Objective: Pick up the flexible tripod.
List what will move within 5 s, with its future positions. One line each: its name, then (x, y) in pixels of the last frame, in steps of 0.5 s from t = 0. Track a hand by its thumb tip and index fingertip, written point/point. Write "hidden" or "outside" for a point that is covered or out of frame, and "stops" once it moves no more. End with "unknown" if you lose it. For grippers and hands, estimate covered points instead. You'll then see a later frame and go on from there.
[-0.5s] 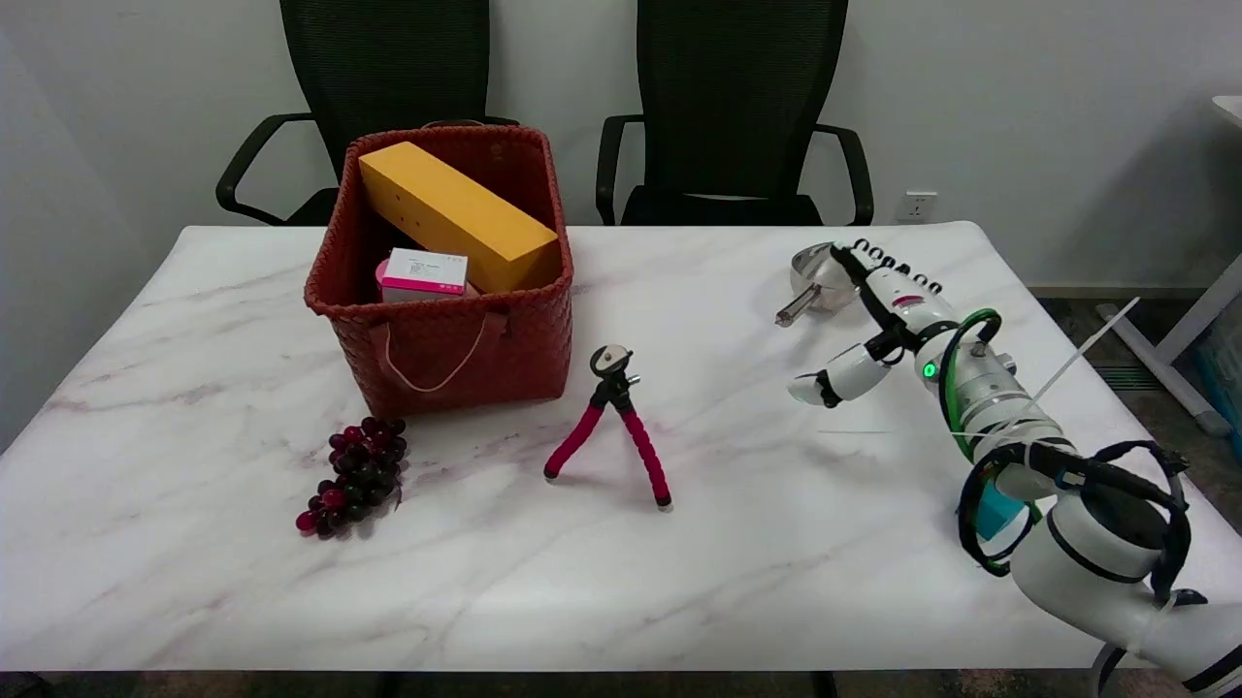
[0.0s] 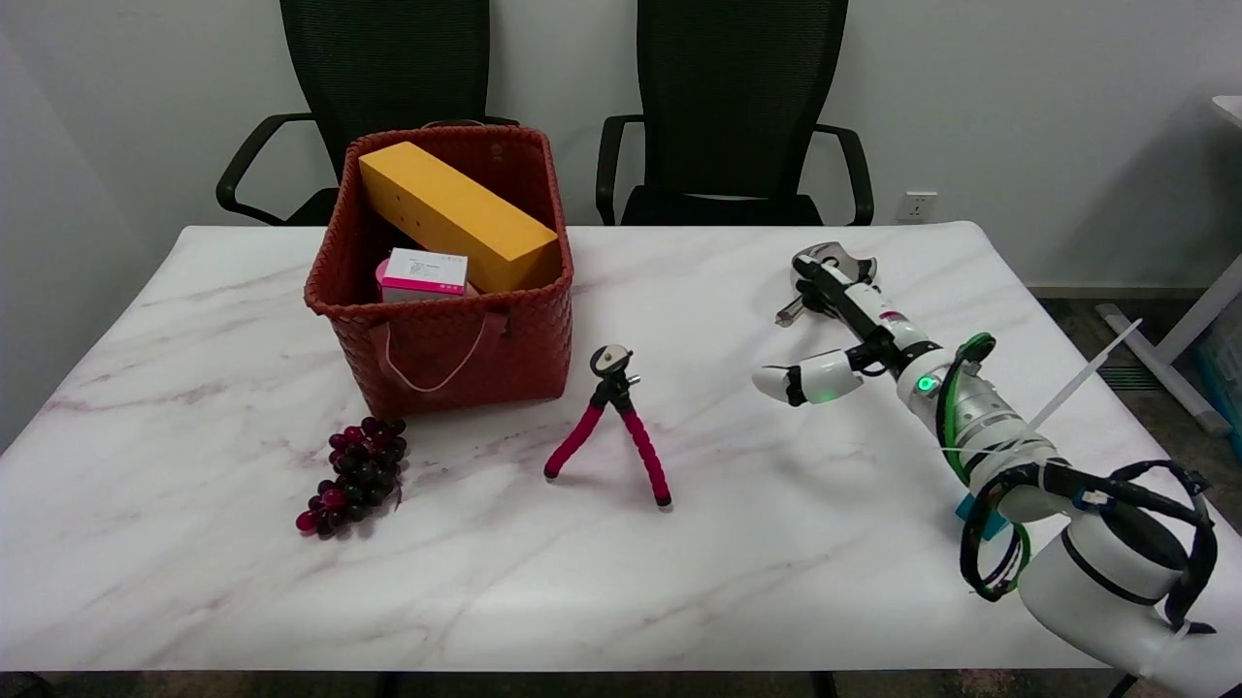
white and black five-fingered robot hand: (757, 378)/(796, 262) (733, 393)/(764, 271) (708, 407)/(733, 281) (672, 423)/(690, 295) (637, 427)/(656, 307) (611, 425)/(626, 319) (590, 420)/(600, 331) (569, 415)/(573, 342) (562, 405)/(567, 353) (564, 392)/(575, 363) (569, 377)/(584, 361)

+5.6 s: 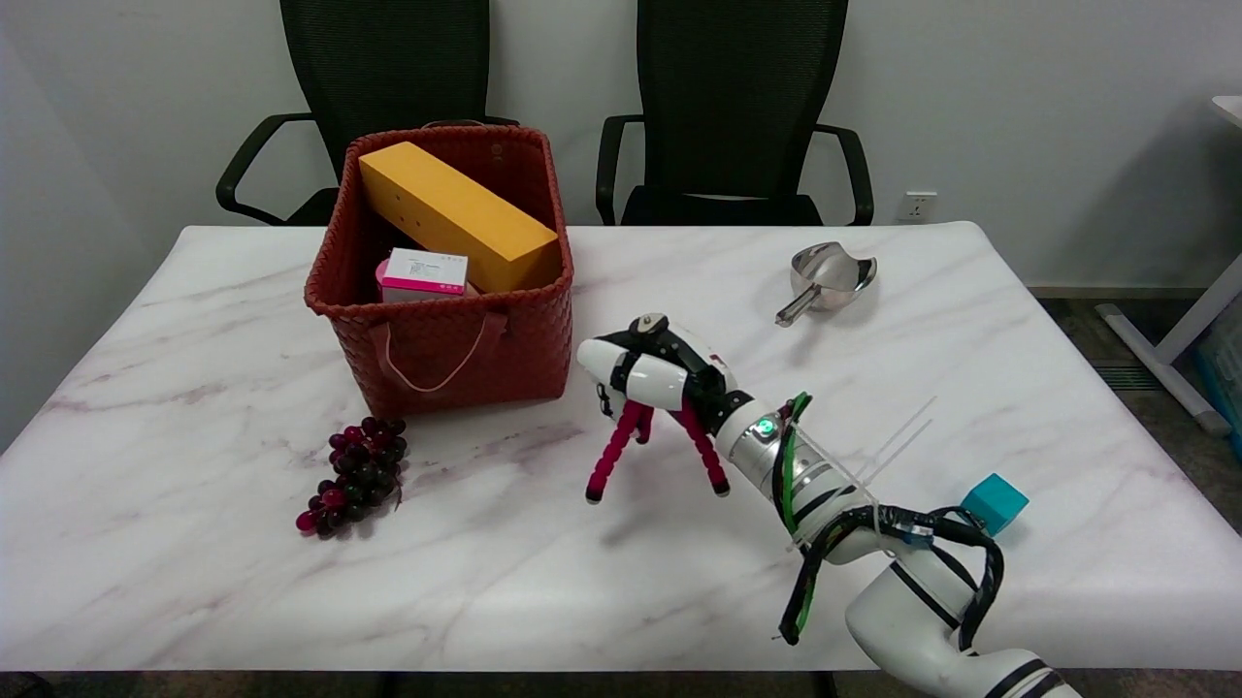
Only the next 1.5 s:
pink and black flexible tripod: (652, 401) (671, 376) (698, 301) (720, 240)
white and black five-fingered robot hand: (580, 353)/(596, 343) (605, 318)/(627, 316) (636, 229)/(660, 228) (660, 157)/(687, 157)

